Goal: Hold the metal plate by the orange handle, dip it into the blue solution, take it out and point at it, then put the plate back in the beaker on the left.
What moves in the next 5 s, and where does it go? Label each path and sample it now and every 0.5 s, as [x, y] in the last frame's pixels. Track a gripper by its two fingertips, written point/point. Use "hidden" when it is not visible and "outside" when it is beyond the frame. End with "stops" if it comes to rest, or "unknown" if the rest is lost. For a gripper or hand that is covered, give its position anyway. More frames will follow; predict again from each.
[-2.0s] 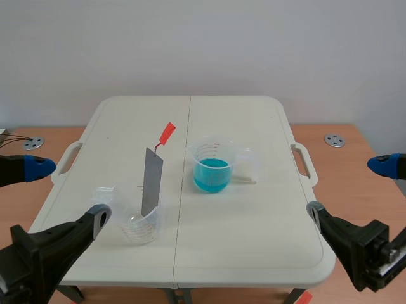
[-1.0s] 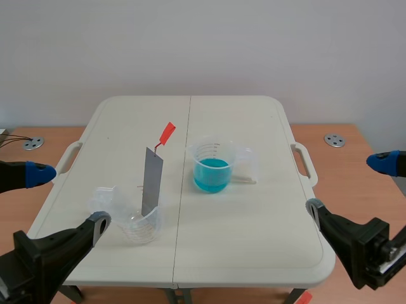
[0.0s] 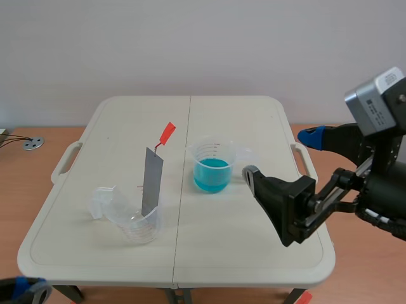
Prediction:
metal plate with orange handle: [152, 184] [152, 184] [152, 184] [152, 184] [152, 184] [152, 184] [152, 184] [151, 184] [150, 184] [148, 184] [143, 183]
robot's left gripper: [45, 288]/[45, 288] outside outside outside outside outside outside outside outside outside outside
robot's right gripper: [256, 169]/[306, 139] [211, 150]/[261, 132] [182, 138]/[228, 130] [154, 133]/[200, 131] [137, 131]/[183, 130] [143, 135]/[180, 134] [135, 126]/[174, 126] [139, 131]/[173, 131] [146, 132]/[166, 133] [154, 132]/[159, 132] [146, 133]/[147, 133]

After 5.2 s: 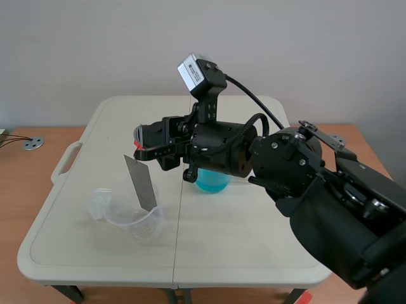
metal plate with orange handle: [141, 183] [134, 180] [117, 162] [108, 141] [120, 100] [179, 77] [203, 67] [216, 68] [218, 70] [216, 72] [215, 74]
robot's left gripper: outside outside outside outside outside outside outside [33, 197]/[33, 197] [69, 158]/[69, 158] [116, 135]/[116, 135] [182, 142]/[182, 142]
robot's right gripper: [143, 133]/[144, 133] [132, 128]/[133, 128] [116, 98]/[117, 99] [107, 69]/[109, 70] [129, 15]/[130, 16] outside outside outside outside outside [234, 1]/[234, 2]

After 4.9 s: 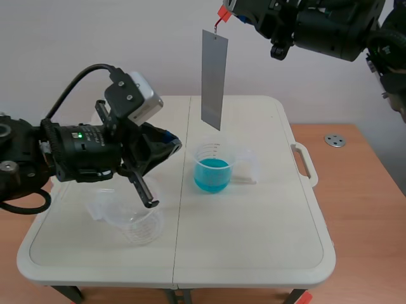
metal plate with orange handle: [214, 75] [215, 74] [215, 75] [216, 74] [218, 83] [220, 103] [220, 124] [217, 146] stops
robot's left gripper: [174, 144]/[174, 144] [188, 126]/[188, 126] [175, 118]/[175, 118] [175, 118]/[175, 118] [70, 159]/[70, 159] outside outside outside outside stops
robot's right gripper: [234, 1]/[234, 2] [234, 1]/[234, 2] [234, 1]/[234, 2] [234, 1]/[234, 2] [234, 6]/[235, 7] [232, 44]/[233, 44] [227, 74]/[228, 74] [228, 102]/[229, 102] [230, 110]/[231, 111] stops

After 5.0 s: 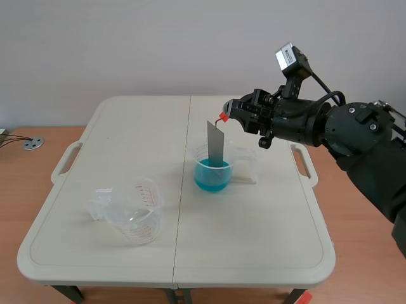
metal plate with orange handle: [216, 148] [216, 148] [216, 148] [216, 147] [217, 138] [216, 121] [210, 104] [208, 89] [208, 79] [207, 72] [207, 73]
robot's left gripper: outside outside outside outside outside outside outside outside outside outside [38, 142]/[38, 142]
robot's right gripper: [231, 108]/[231, 109] [231, 108]/[231, 109] [231, 108]/[231, 109] [229, 104]/[230, 104] [229, 94]/[229, 95] [229, 69]/[230, 70] [225, 48]/[226, 49] [228, 8]/[229, 8] outside stops

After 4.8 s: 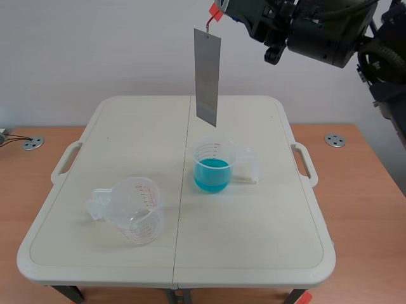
metal plate with orange handle: [207, 72] [207, 73] [207, 73] [207, 75] [207, 76] [206, 76] [204, 75] [171, 90] [136, 108] [114, 128] [113, 134]
robot's left gripper: outside [92, 142]/[92, 142] [145, 134]/[145, 134] [166, 125]/[166, 125] [178, 125]/[178, 125] [128, 126]/[128, 126] outside outside outside outside outside
robot's right gripper: outside outside/[226, 0] outside/[226, 0] [225, 2]/[226, 2] [224, 3]/[225, 3] [224, 3]/[225, 3] [218, 3]/[219, 4] [180, 17]/[181, 18] [135, 32]/[137, 33] [110, 52]/[111, 52] [104, 61]/[105, 62]

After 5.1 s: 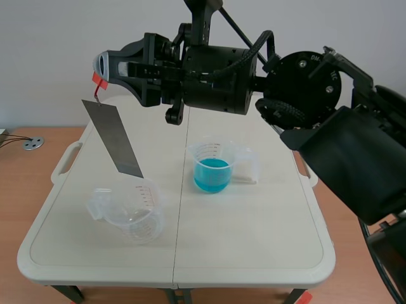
metal plate with orange handle: [114, 135] [116, 140] [122, 165] [126, 181] [119, 198] [117, 199] [128, 204] [143, 190] [150, 187] stops
robot's left gripper: outside outside outside outside outside outside outside outside outside outside [14, 220]/[74, 254]
robot's right gripper: [106, 65]/[107, 65] [109, 73]/[110, 73] [111, 103]/[112, 103] [122, 134]/[123, 133] [110, 143]/[111, 143] [110, 146]/[111, 146] [122, 150]/[124, 150] [137, 140]/[163, 139] [150, 128]/[192, 127] [193, 120]/[232, 109] [225, 147]/[263, 120]

